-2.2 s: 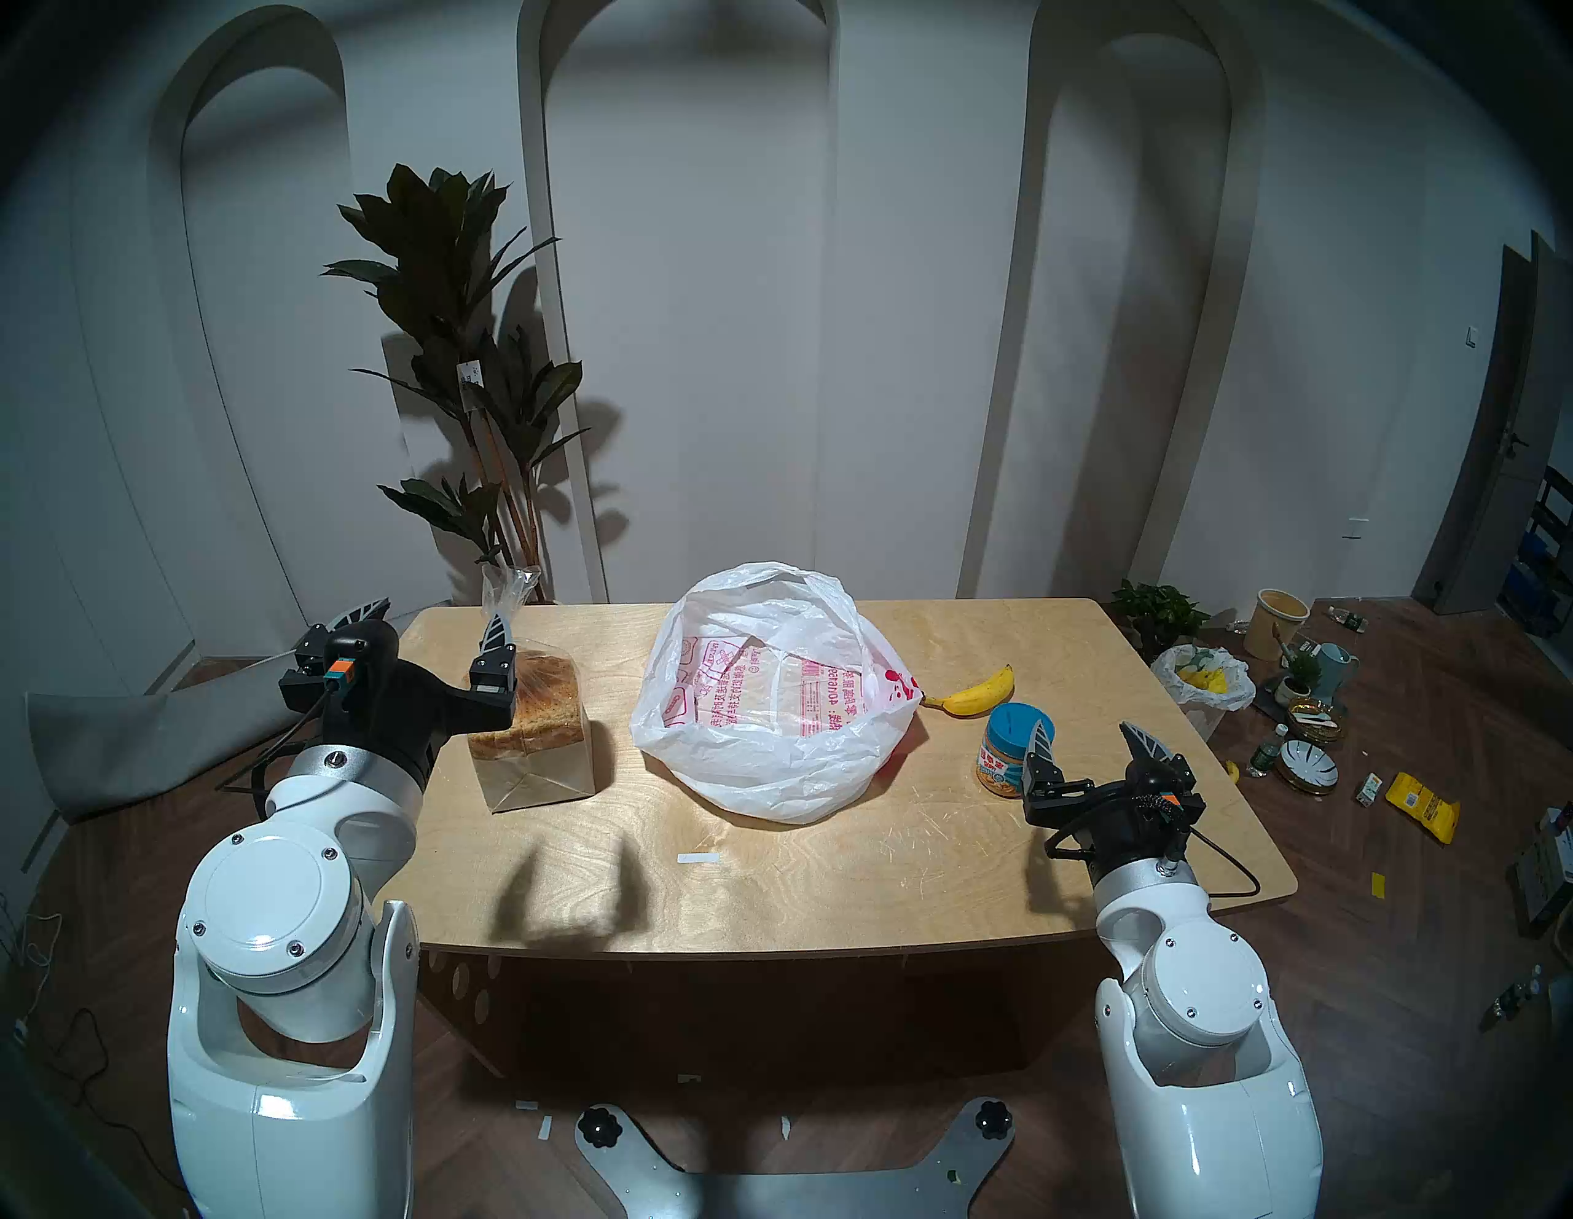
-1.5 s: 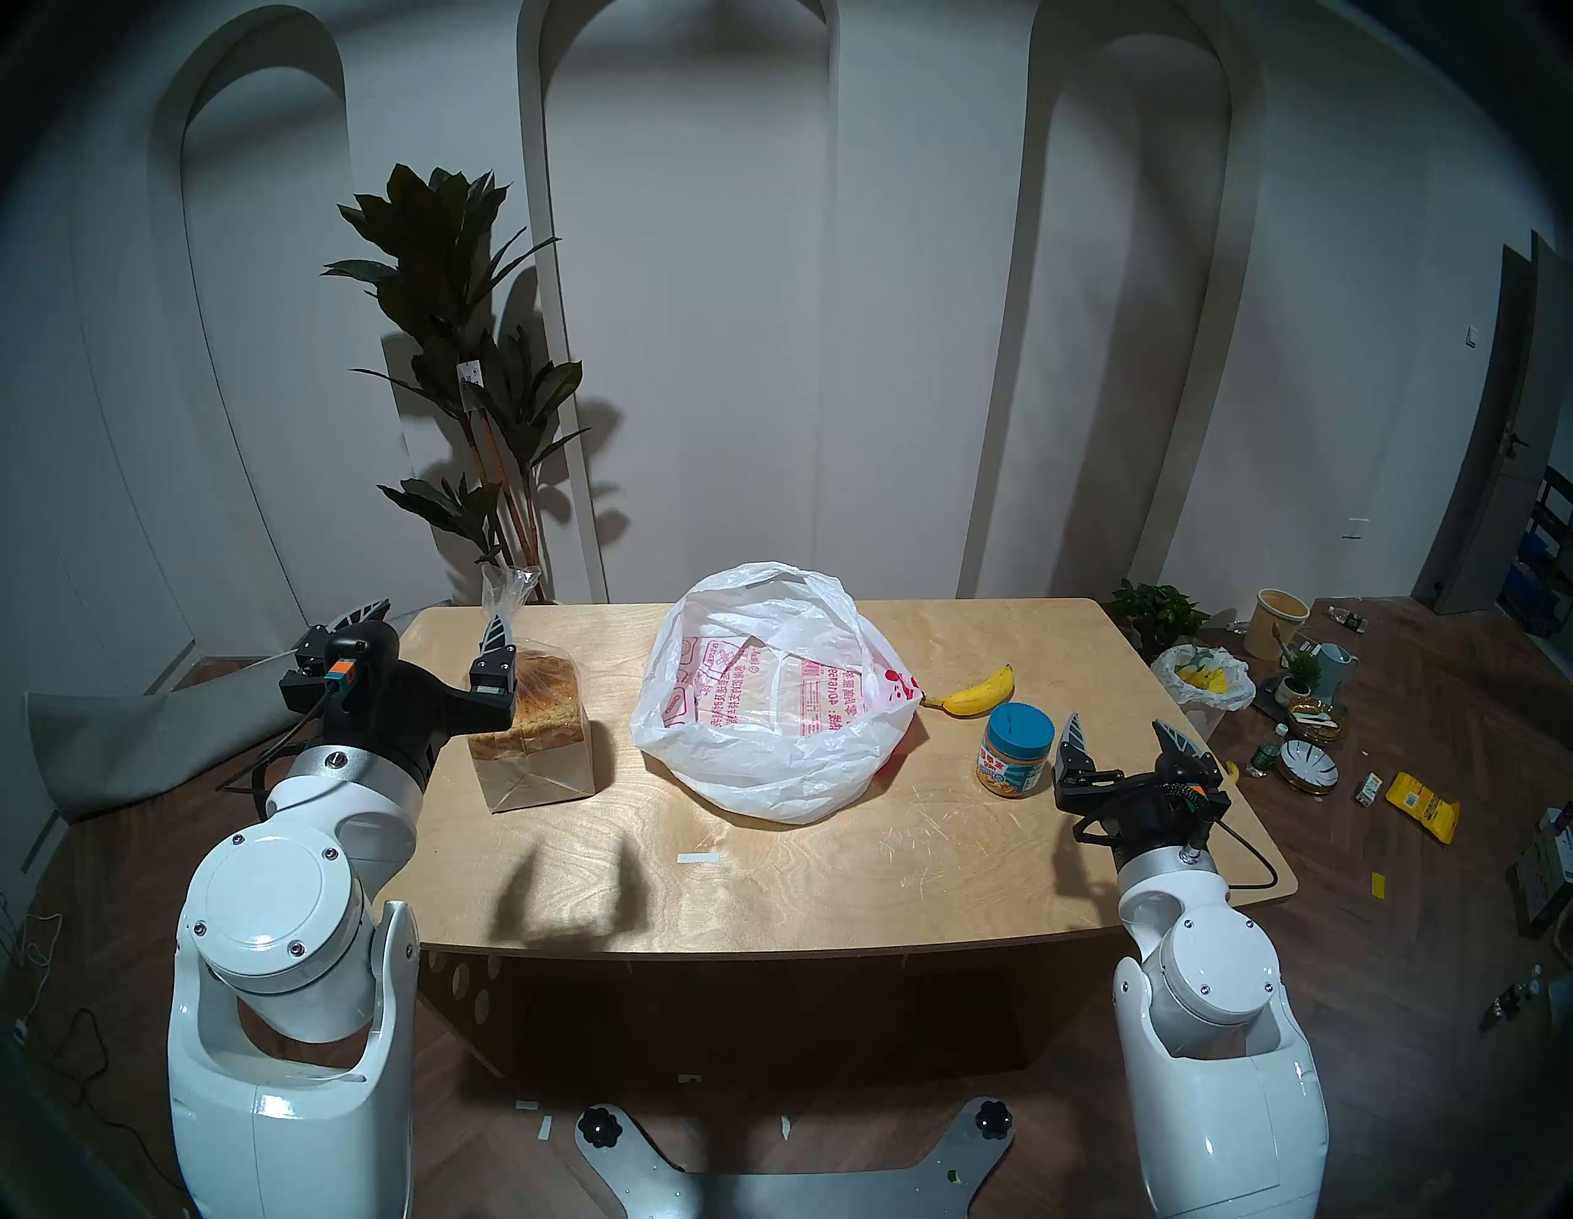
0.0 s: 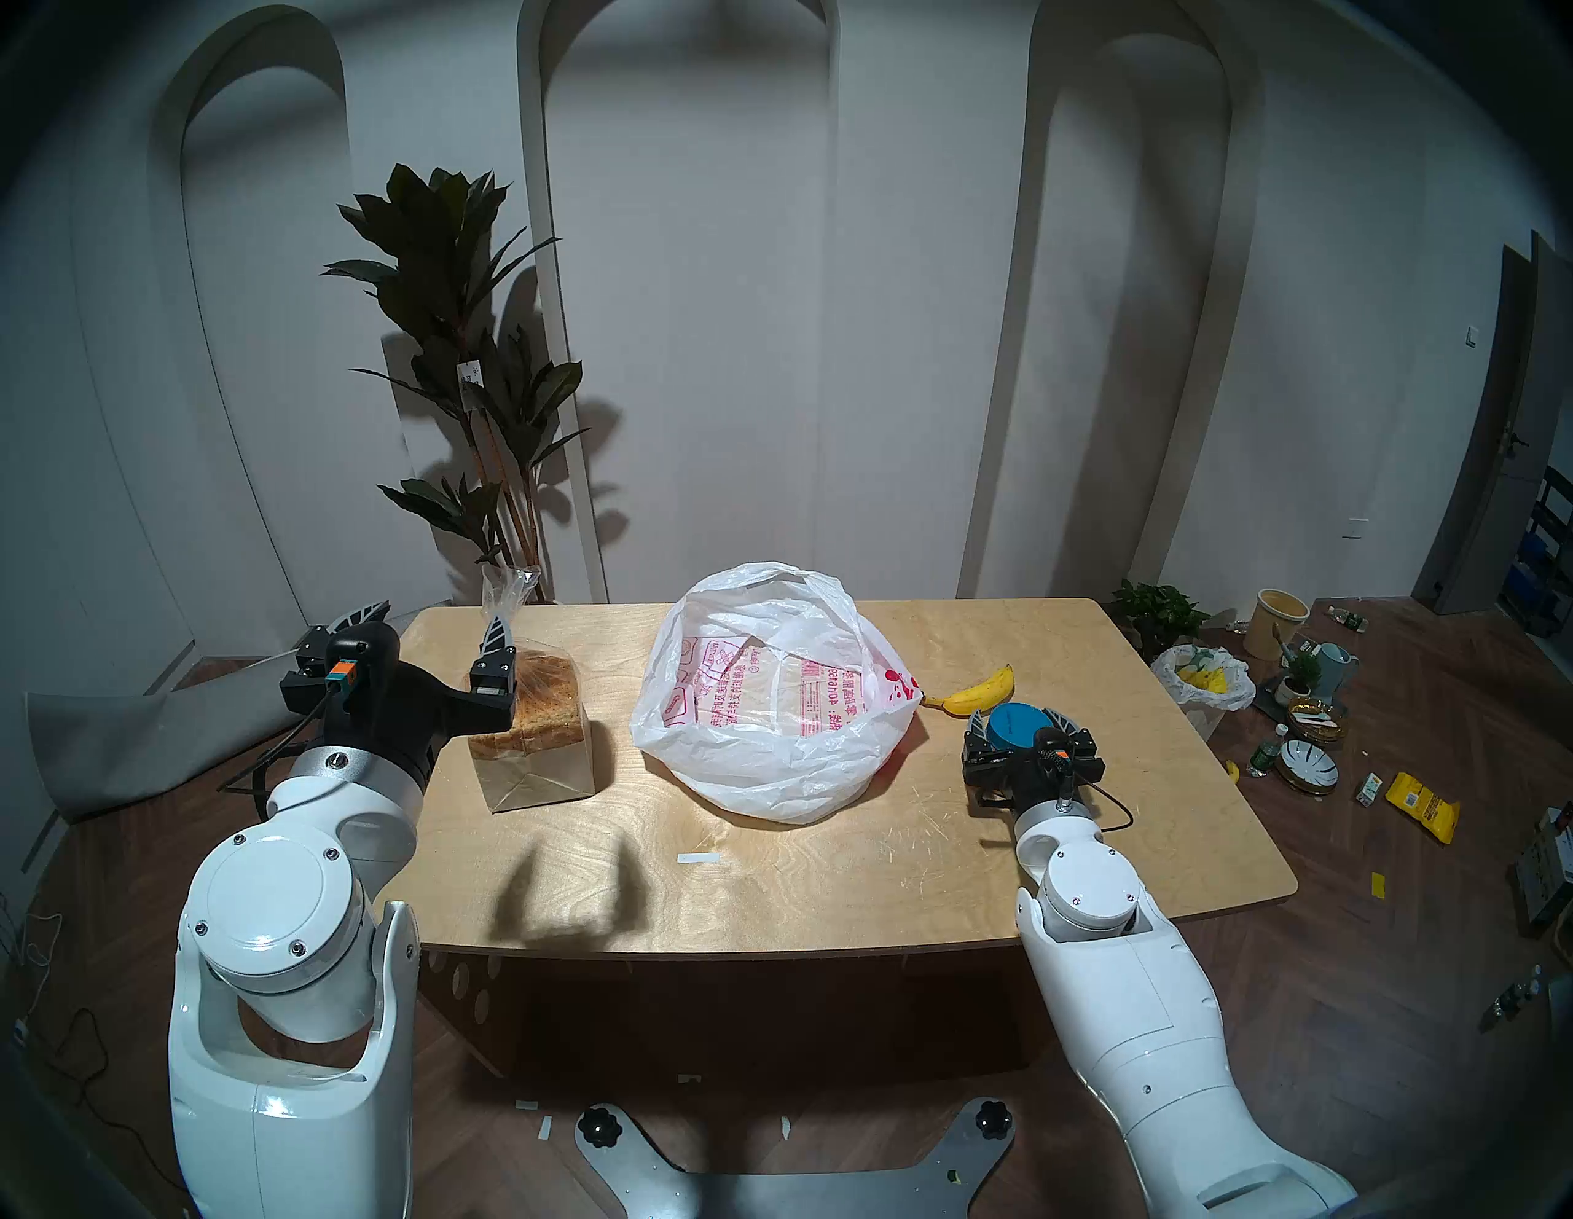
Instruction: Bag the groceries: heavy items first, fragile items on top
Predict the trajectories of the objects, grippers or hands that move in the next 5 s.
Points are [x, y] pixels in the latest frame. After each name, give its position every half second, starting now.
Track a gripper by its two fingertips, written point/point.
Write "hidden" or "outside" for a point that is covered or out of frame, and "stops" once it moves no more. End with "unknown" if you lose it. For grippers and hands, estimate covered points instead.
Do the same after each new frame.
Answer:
peanut butter jar with blue lid: [1013, 750] [990, 718] [967, 687] [913, 648] [839, 641] [819, 679] stops
robot's right gripper: [1032, 707]/[968, 709] [1021, 713]/[960, 714] [997, 686]/[953, 687] [910, 605]/[864, 605] [824, 616]/[779, 619] [821, 675]/[779, 680] [836, 680]/[787, 688] [838, 655]/[782, 665] [837, 567]/[777, 569] [972, 551]/[911, 539] [1075, 599]/[1011, 588]

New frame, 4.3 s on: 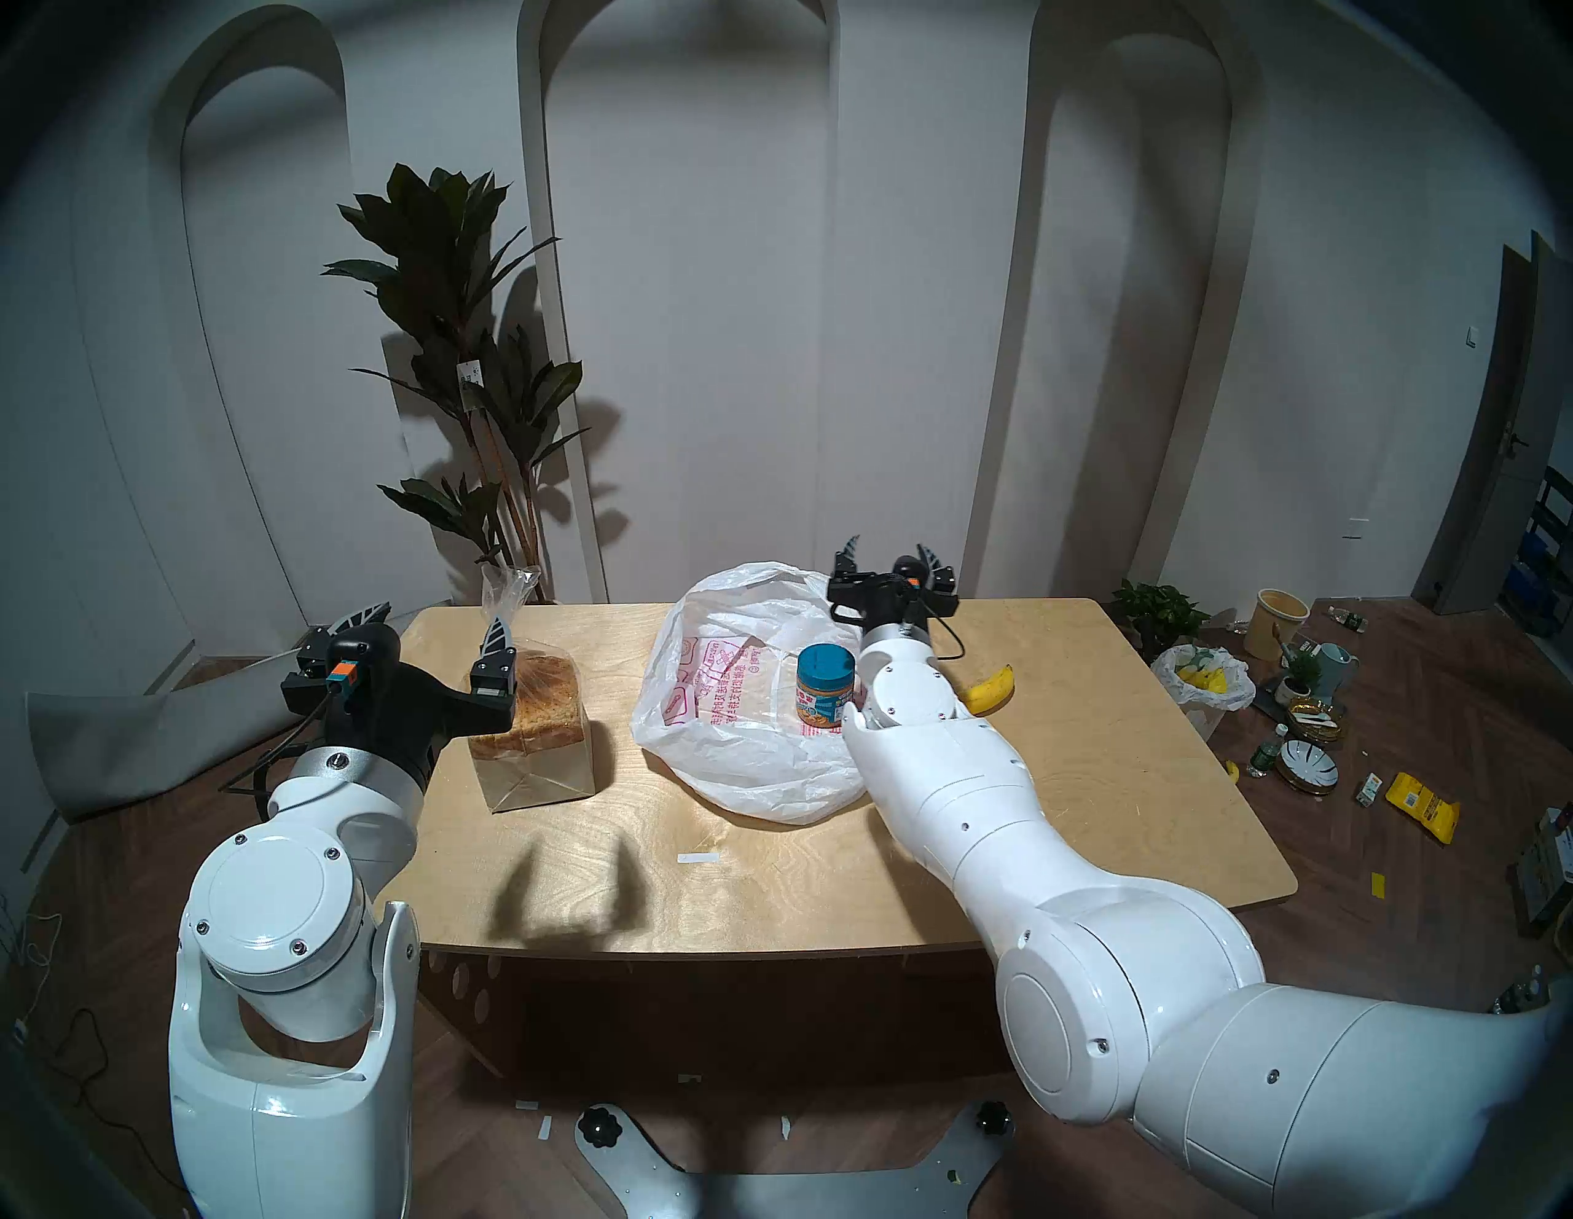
bread loaf in clear wrapper: [528, 720] [528, 720] [528, 720] [528, 720] [528, 720] [528, 720] [528, 720] [528, 720] [525, 718] [521, 716] [504, 687]
robot's left gripper: [383, 608]/[487, 619] [385, 610]/[488, 622] [386, 613]/[488, 624] [386, 613]/[488, 624] [386, 613]/[488, 624] [380, 617]/[481, 625] [392, 605]/[485, 610] [439, 585]/[523, 594] [478, 595]/[552, 603] [493, 607]/[511, 608] [476, 582]/[478, 582]
robot's right gripper: [905, 542]/[844, 534] [1044, 590]/[982, 577] [1100, 593]/[1033, 585] [1094, 593]/[1022, 596] [1146, 589]/[1073, 582] [1132, 602]/[1063, 588] [1115, 608]/[1048, 593] [1109, 624]/[1044, 608] [1103, 642]/[1039, 626] [1098, 665]/[1034, 649] [1101, 690]/[1037, 672]

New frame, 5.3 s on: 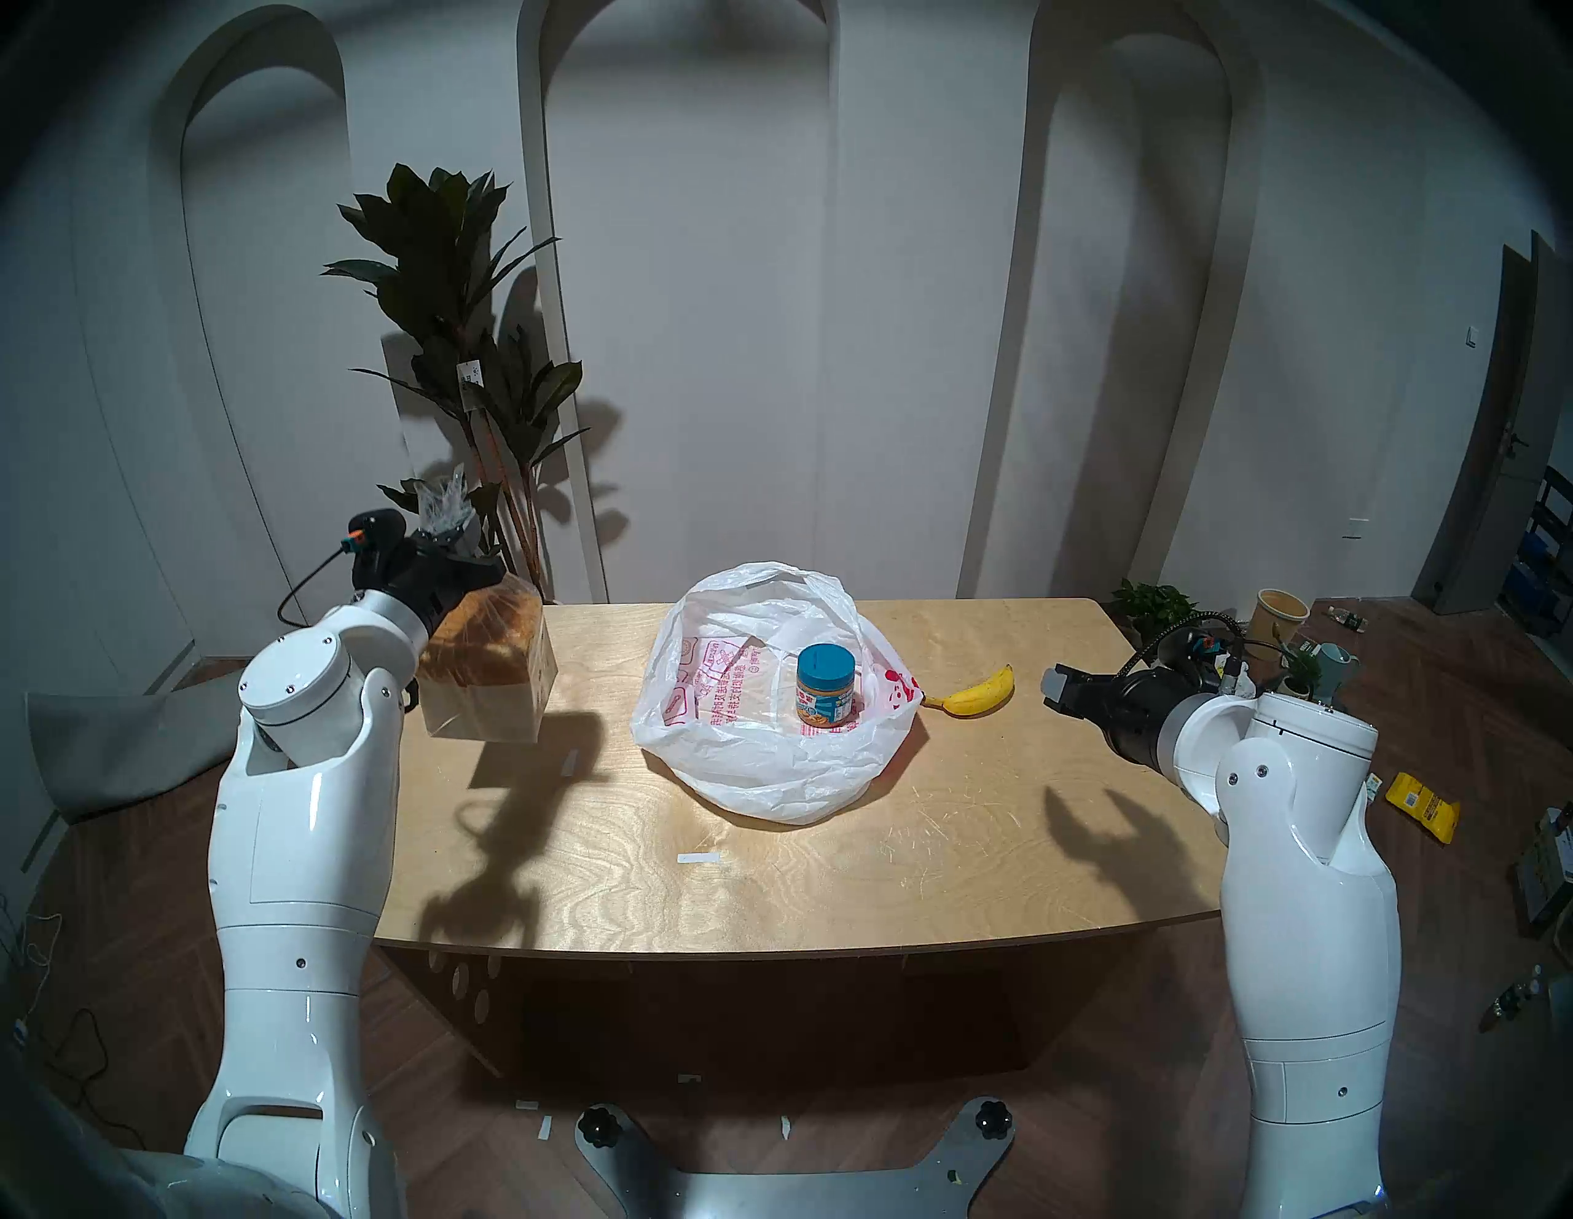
bread loaf in clear wrapper: [482, 644] [543, 551] [622, 516] [661, 539] [699, 562] [730, 580] [749, 591] [763, 598] [756, 588] [747, 589] [739, 613]
robot's left gripper: [463, 511]/[465, 511] [518, 390]/[520, 390] [607, 339]/[609, 339] [646, 341]/[648, 341] [696, 404]/[698, 404] [751, 453]/[753, 453] [768, 477]/[770, 477] [765, 470]/[767, 470] [769, 473]/[771, 474] [761, 469]/[763, 470] [744, 498]/[745, 498]
robot's right gripper: [1101, 693]/[1037, 674] [1103, 690]/[1039, 670] [1081, 711]/[1018, 691] [1053, 752]/[990, 735] [1066, 763]/[1002, 749] stops

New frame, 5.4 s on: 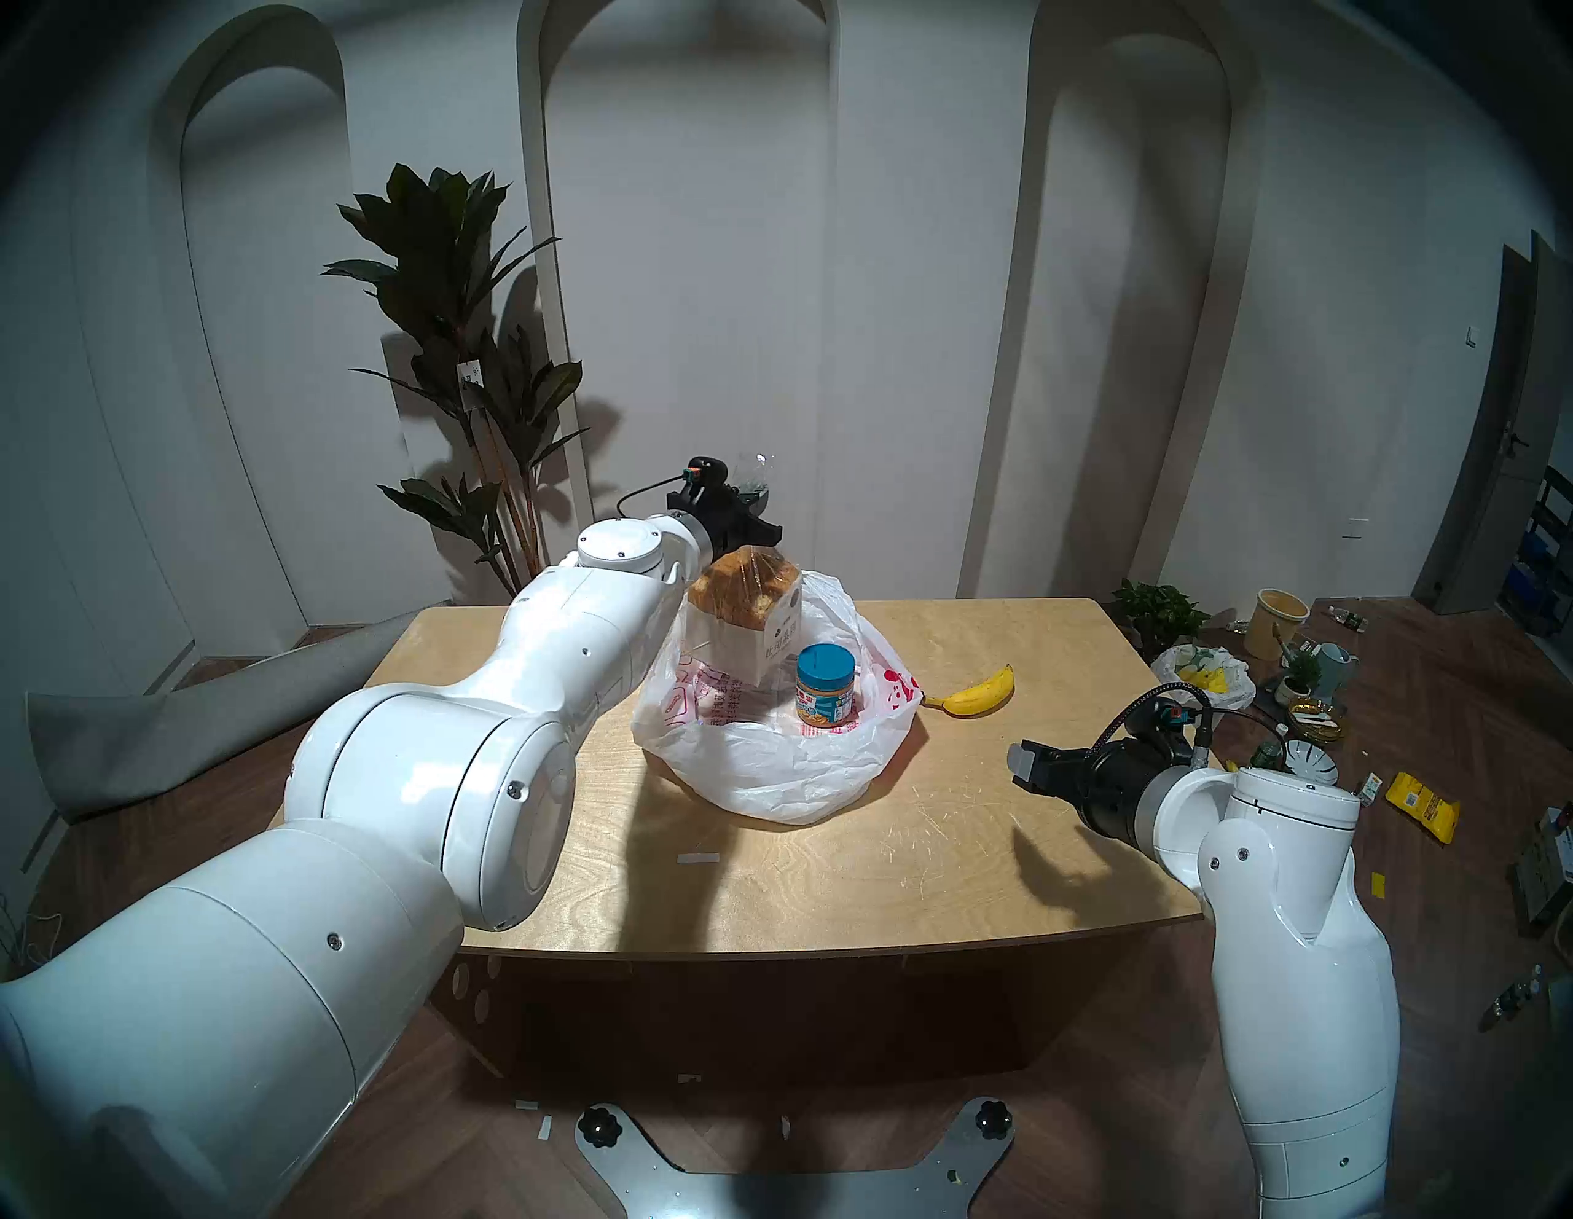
bread loaf in clear wrapper: [742, 605] [750, 618] [757, 631] stops
robot's left gripper: [758, 485]/[760, 485] [785, 528]/[786, 529] [763, 510]/[815, 535] [636, 343]/[701, 364] [485, 297]/[557, 308] [424, 304]/[499, 311] [392, 309]/[470, 314] [376, 310]/[457, 314] [354, 293]/[441, 297] [351, 309]/[440, 312] [344, 316]/[434, 318]
robot's right gripper: [1068, 759]/[1003, 747] [1069, 758]/[1004, 746] [1069, 758]/[1004, 745] [1099, 715]/[1033, 703] [1179, 654]/[1111, 644] [1157, 653]/[1093, 646] [1102, 619]/[1039, 620] [1093, 586]/[1031, 595] [1050, 629]/[993, 643] [1078, 564]/[1023, 586] [1072, 567]/[1022, 597]

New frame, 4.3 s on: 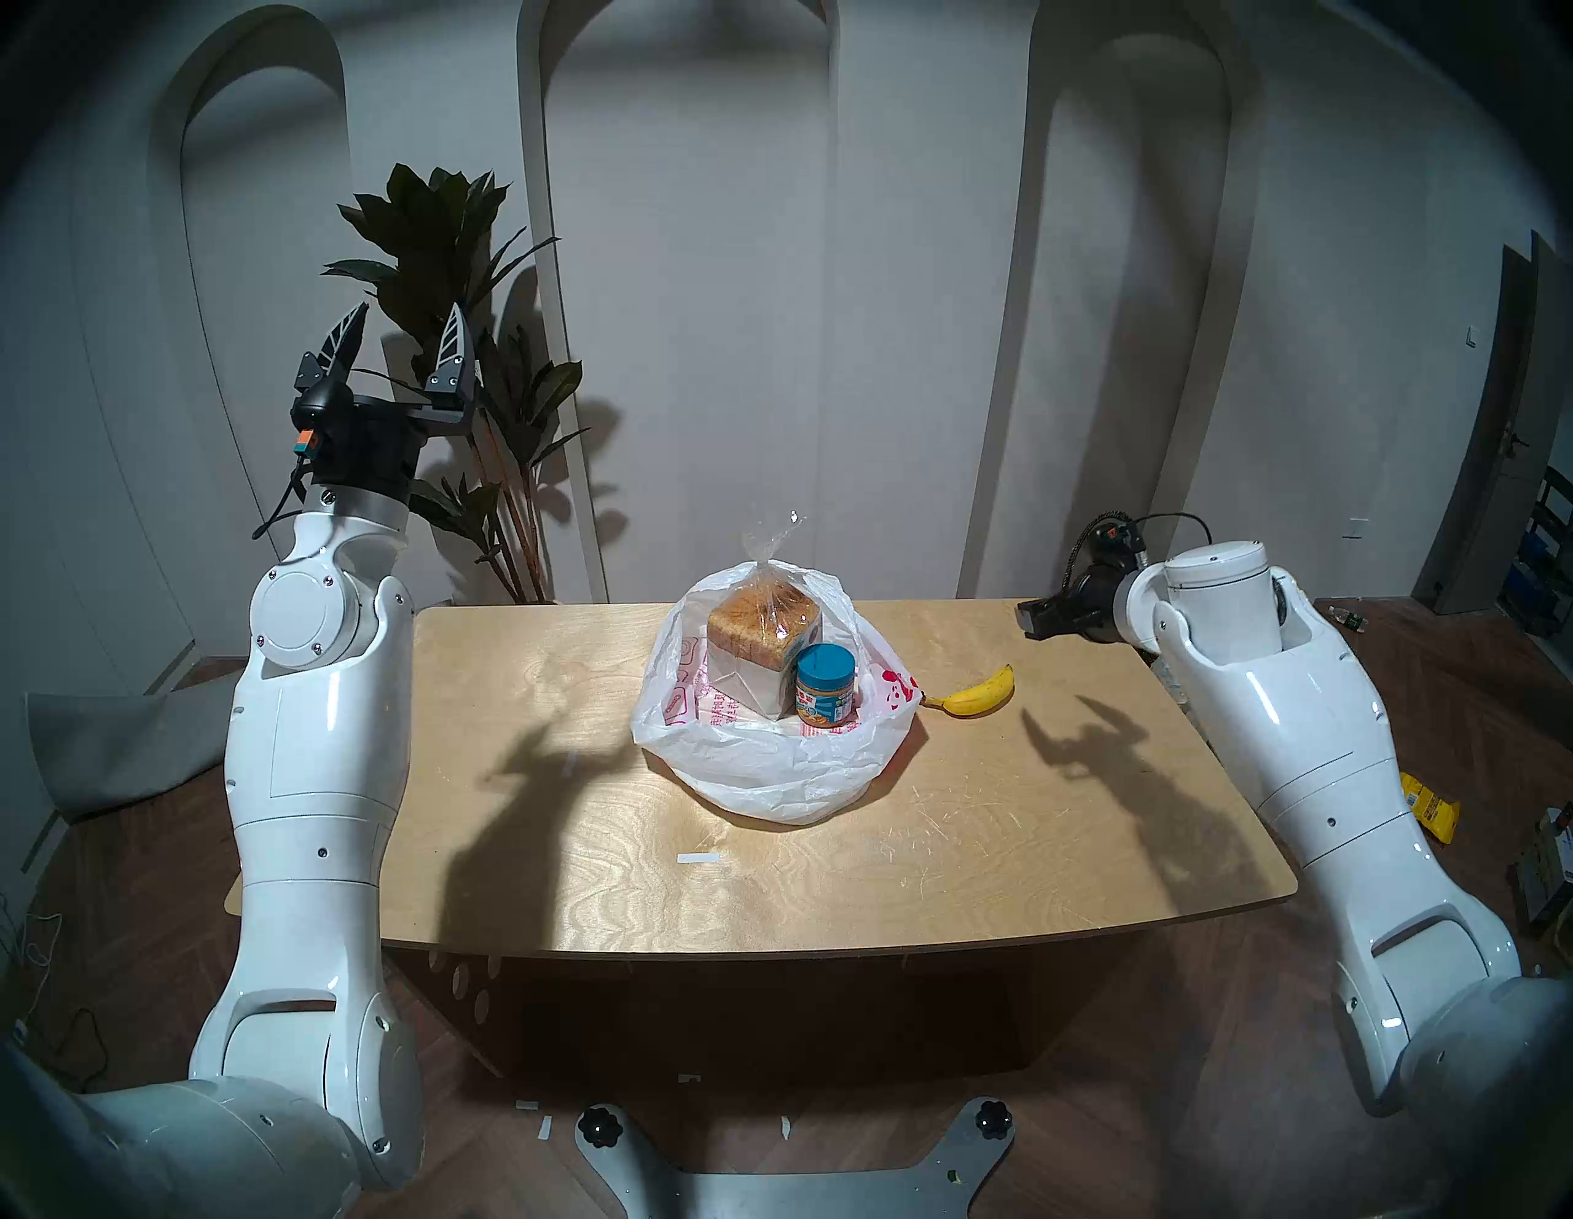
robot's left gripper: [352, 301]/[440, 304] [347, 314]/[436, 316] [340, 320]/[431, 321] [331, 327]/[424, 325] [328, 339]/[422, 335] [326, 355]/[421, 351] [322, 357]/[417, 351] [320, 366]/[416, 359] [320, 375]/[415, 367] stops
robot's right gripper: [1061, 593]/[1006, 612] [1075, 558]/[1022, 585] [1082, 588]/[1037, 622] [1098, 641]/[1064, 680] [1086, 635]/[1049, 669] [1027, 612]/[984, 635] [1007, 581]/[958, 591] [1031, 602]/[979, 612] [1042, 651]/[989, 661] [1026, 646]/[971, 653] [1060, 633]/[1001, 633]

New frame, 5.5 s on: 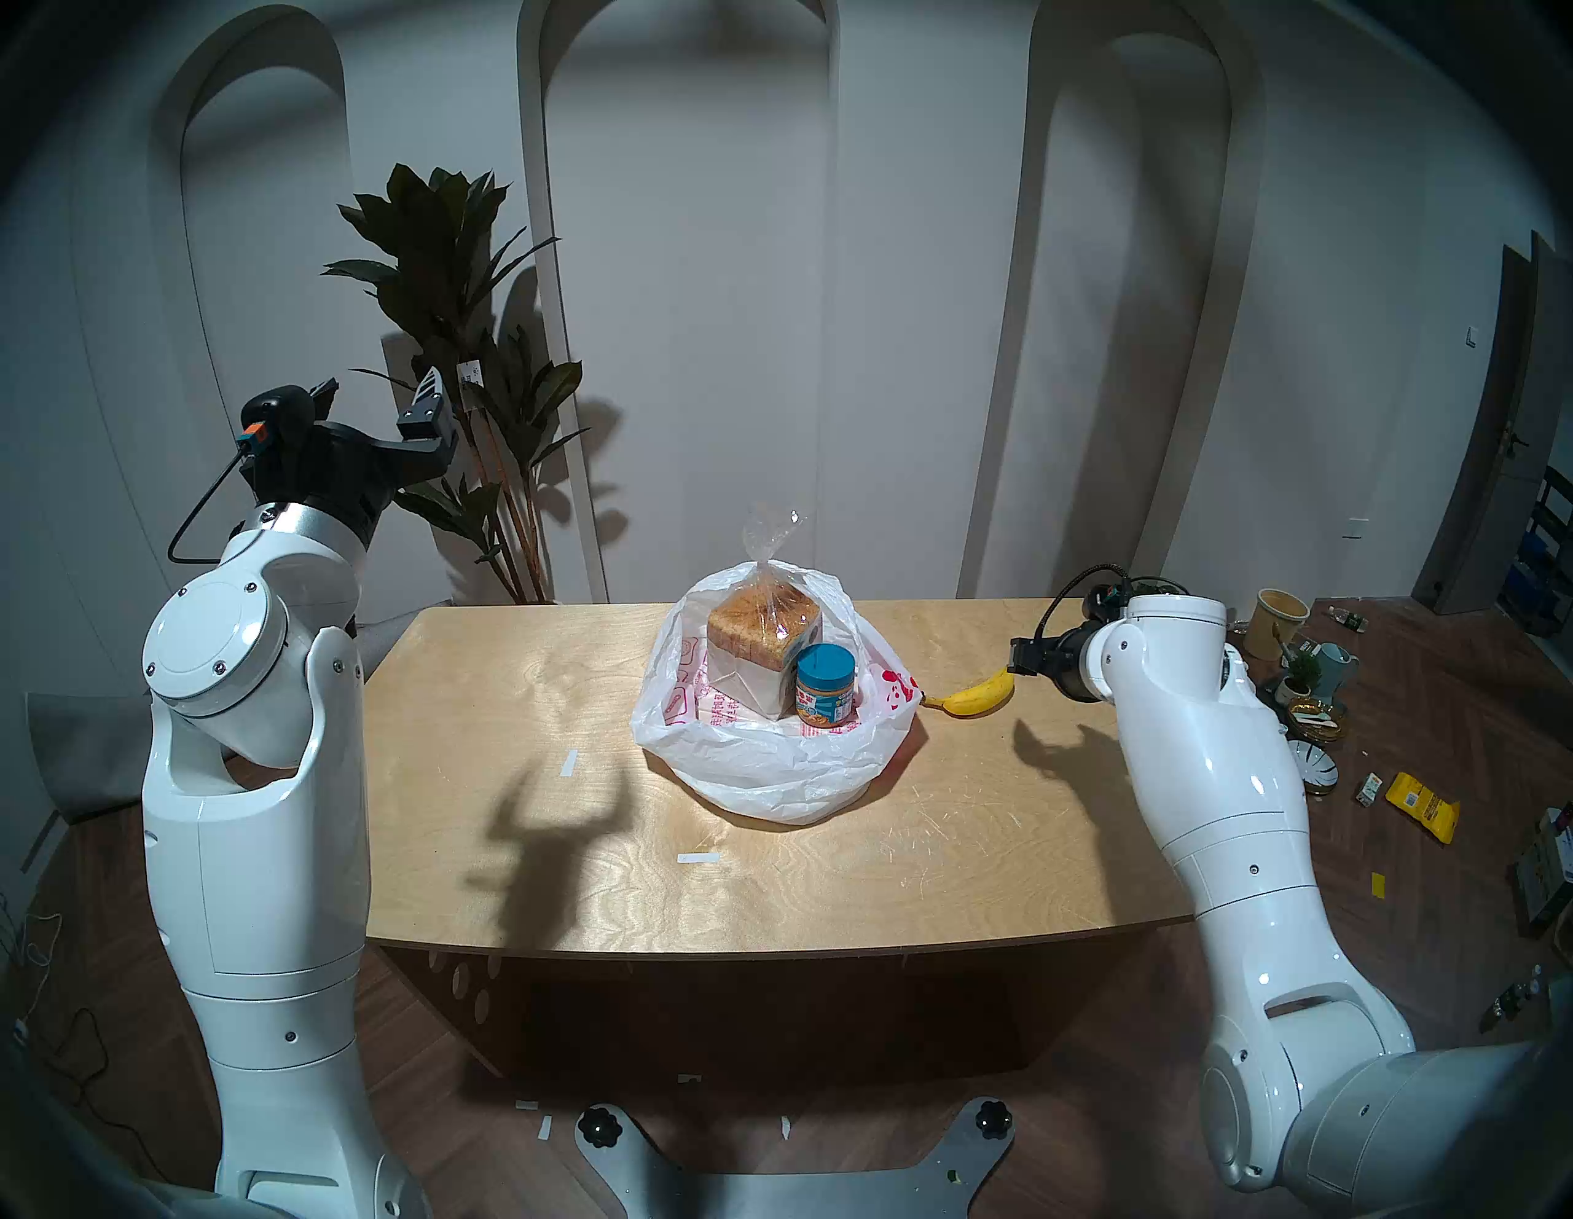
robot's right gripper: [1071, 665]/[1010, 656] [1042, 678]/[982, 660] [1017, 692]/[960, 665] [1015, 691]/[966, 655] [1014, 704]/[970, 663] [1025, 707]/[982, 668] [1030, 712]/[984, 675] [1030, 698]/[983, 664] [1007, 674]/[1005, 673] [1002, 682]/[1000, 681] [999, 702]/[954, 667]

